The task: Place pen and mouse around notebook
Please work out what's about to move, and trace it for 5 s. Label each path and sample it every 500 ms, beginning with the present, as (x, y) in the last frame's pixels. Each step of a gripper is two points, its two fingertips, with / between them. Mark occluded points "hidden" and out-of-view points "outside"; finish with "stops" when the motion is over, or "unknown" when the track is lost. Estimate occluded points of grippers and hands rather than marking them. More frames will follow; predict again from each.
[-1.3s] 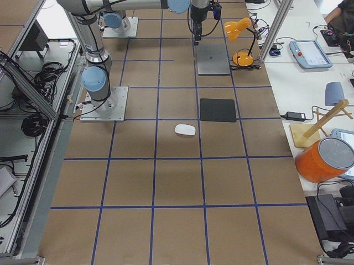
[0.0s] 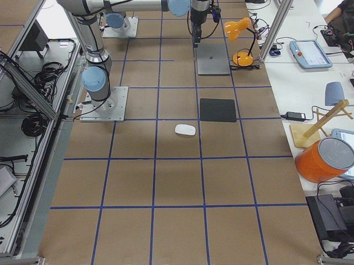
white computer mouse: (185, 130) (185, 130) (185, 130) (185, 130) (185, 130) (185, 130) (187, 128) (190, 125) (203, 117) (217, 109) (217, 107)
pink pen: hidden hidden hidden (178, 10) (178, 10) (178, 10) (178, 8) (179, 6) (181, 12) (183, 17) (184, 30)
right gripper: (196, 47)/(196, 44) (195, 71)/(195, 67) (194, 94)/(194, 90) (193, 113)/(193, 108) (190, 124)/(190, 118) (187, 135)/(187, 128) (188, 133)/(188, 127) (191, 130)/(191, 124) (205, 122)/(205, 116) (218, 113)/(218, 107) (219, 112)/(219, 106)
left gripper: outside outside outside outside outside (175, 12)/(175, 9) (176, 10)/(176, 7) (177, 8)/(177, 6) (181, 13)/(180, 11) (184, 18)/(182, 17) (186, 31)/(183, 31)

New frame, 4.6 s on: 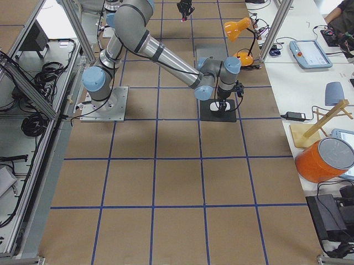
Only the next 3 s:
pink pen: (184, 19) (184, 34) (183, 42) (182, 51) (181, 59) stops
right gripper: (222, 111)/(222, 105) (218, 113)/(218, 106) (217, 104)/(217, 98) (216, 95)/(216, 90) (215, 86)/(215, 81) (205, 58)/(205, 54) (198, 44)/(198, 40)
left gripper: (185, 19)/(183, 18) (186, 35)/(183, 35) (186, 43)/(181, 43) (185, 51)/(179, 51) (185, 58)/(177, 58) (183, 42)/(180, 40) outside

